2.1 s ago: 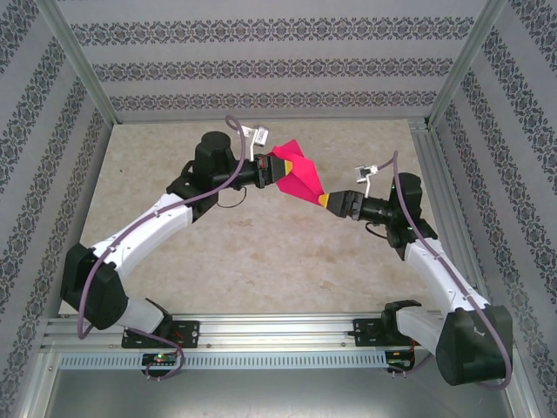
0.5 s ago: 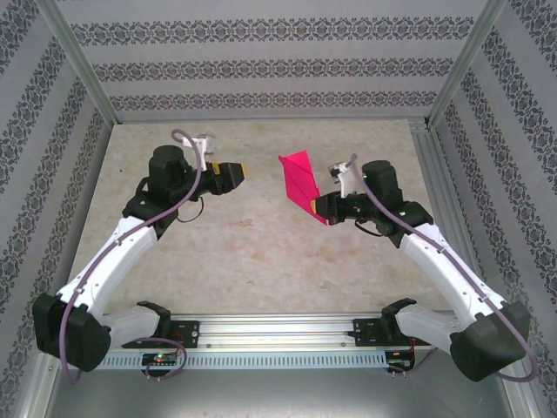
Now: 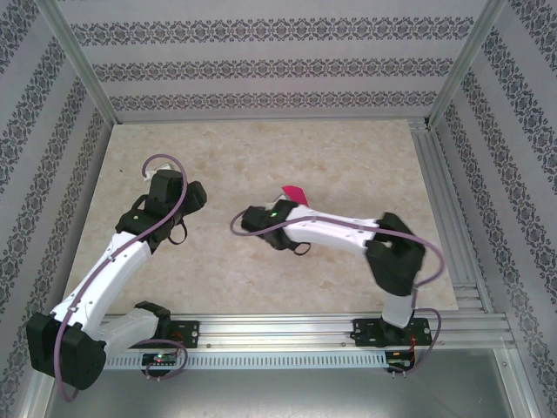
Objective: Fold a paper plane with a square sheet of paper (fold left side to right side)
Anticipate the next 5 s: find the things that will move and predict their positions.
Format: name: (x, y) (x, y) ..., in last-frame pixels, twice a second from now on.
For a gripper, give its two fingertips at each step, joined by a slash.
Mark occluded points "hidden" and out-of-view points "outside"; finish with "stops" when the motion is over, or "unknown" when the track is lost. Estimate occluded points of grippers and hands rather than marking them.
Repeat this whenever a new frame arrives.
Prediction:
pink folded paper: (290, 214) (288, 223) (287, 226) (287, 226) (289, 226) (294, 225) (297, 225) (299, 225) (300, 227) stops
robot's left gripper: (177, 200)/(197, 191) (169, 202)/(191, 191) (196, 210)/(217, 200) (248, 219)/(264, 213) (277, 217)/(287, 214) (284, 215)/(285, 215) (290, 213)/(291, 213) (291, 211)/(292, 211) (268, 207)/(279, 205) (280, 236)/(294, 241) (292, 247)/(308, 255)
robot's right gripper: (308, 225)/(308, 225) (295, 235)/(298, 230) (270, 257)/(293, 236) (306, 220)/(336, 217) (319, 216)/(340, 222) (319, 213)/(329, 218) (312, 211)/(318, 215) (309, 213)/(311, 214) (307, 215)/(307, 215) (312, 222)/(312, 222) (313, 222)/(313, 222)

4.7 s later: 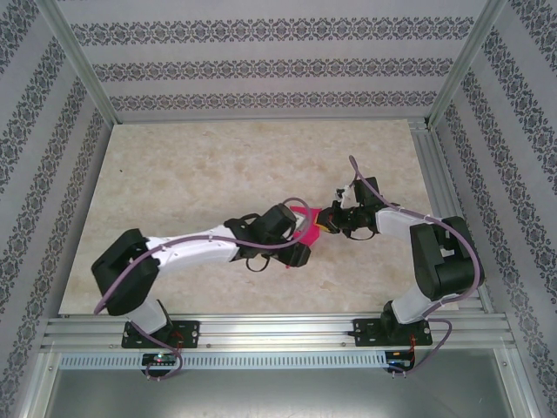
pink folded paper: (301, 230) (299, 231) (296, 232) (294, 233) (291, 233) (290, 229) (290, 226) stops
robot's left gripper: (290, 249)/(305, 256) (290, 248)/(306, 256) (285, 247)/(300, 254) (284, 251)/(295, 256) (284, 253)/(289, 255) (288, 246)/(289, 247) (288, 245)/(288, 245) (289, 242)/(289, 242) (289, 243)/(289, 243) (289, 243)/(291, 242) (278, 230)/(284, 228)
robot's right gripper: (314, 223)/(314, 223) (310, 220)/(310, 221) (306, 222)/(306, 222) (305, 223)/(307, 225) (307, 221)/(314, 225) (306, 228)/(315, 233) (295, 227)/(304, 232) (293, 230)/(299, 234) (290, 230)/(296, 234) stops

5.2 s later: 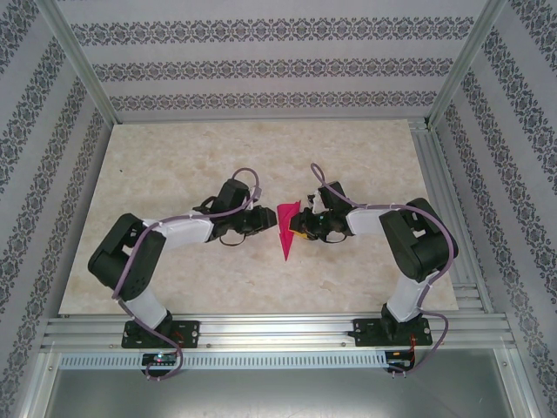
robot's left gripper: (271, 225)/(277, 222) (279, 224)/(284, 222) stops
robot's right gripper: (288, 229)/(293, 232) (287, 229)/(292, 232) (287, 228)/(292, 232) (287, 228)/(292, 232) (286, 228)/(292, 232) (286, 228)/(292, 232) (287, 225)/(288, 226) (287, 229)/(288, 230) (287, 229)/(288, 230) (289, 223)/(290, 224) (289, 213)/(291, 214)

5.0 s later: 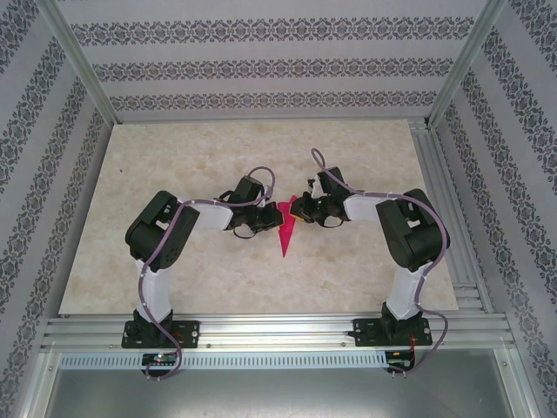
robot's left gripper: (281, 222)/(282, 222) (281, 222)/(282, 222) (275, 222)/(277, 221) (277, 229)/(282, 228) (287, 243)/(291, 242) (284, 244)/(288, 243) stops
robot's right gripper: (289, 213)/(291, 214) (291, 215)/(293, 216) (291, 215)/(293, 217) (291, 215)/(293, 217) (291, 215)/(293, 217) (291, 215)/(293, 217) (292, 215)/(294, 216) (286, 229)/(288, 230) stops

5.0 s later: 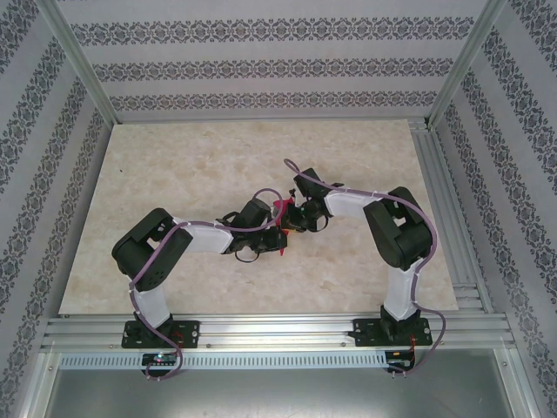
pink folded paper: (283, 220) (285, 217) (286, 213) (288, 210) (292, 201) stops
robot's left gripper: (283, 245)/(286, 244) (283, 244)/(286, 244) (283, 244)/(286, 243) (283, 244)/(286, 243) (281, 245)/(284, 245) (295, 207)/(299, 206) (292, 212)/(296, 210) stops
robot's right gripper: (283, 228)/(286, 228) (286, 220)/(288, 221) (292, 208)/(294, 208) (296, 196)/(298, 197) (305, 185)/(308, 186) (304, 189)/(306, 189) (304, 189)/(306, 189) (304, 188)/(306, 189) (311, 183)/(313, 184) (307, 182)/(309, 183) (300, 186)/(303, 187)

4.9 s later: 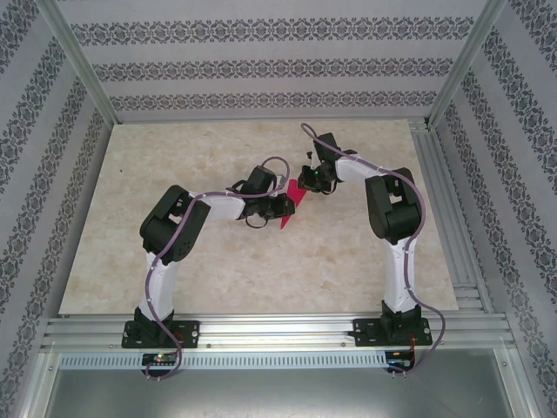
pink folded paper: (293, 199) (295, 199) (295, 199) (293, 200) (291, 202) (291, 203) (296, 203) (312, 226) (324, 226) stops
robot's left gripper: (290, 212)/(293, 211) (290, 212)/(293, 212) (290, 212)/(293, 212) (288, 215)/(294, 213) (254, 192)/(264, 190) (227, 214)/(241, 212) (225, 213)/(239, 210) (224, 213)/(238, 211) (224, 214)/(238, 211) (208, 216)/(236, 209) (207, 217)/(236, 210)
robot's right gripper: (299, 187)/(302, 188) (307, 181)/(310, 181) (312, 181)/(314, 181) (323, 175)/(329, 176) (298, 193)/(313, 195) (288, 202)/(300, 203) (300, 201)/(300, 201) (321, 227)/(322, 227) (335, 218)/(347, 219) (320, 235)/(338, 237) (315, 243)/(333, 244)

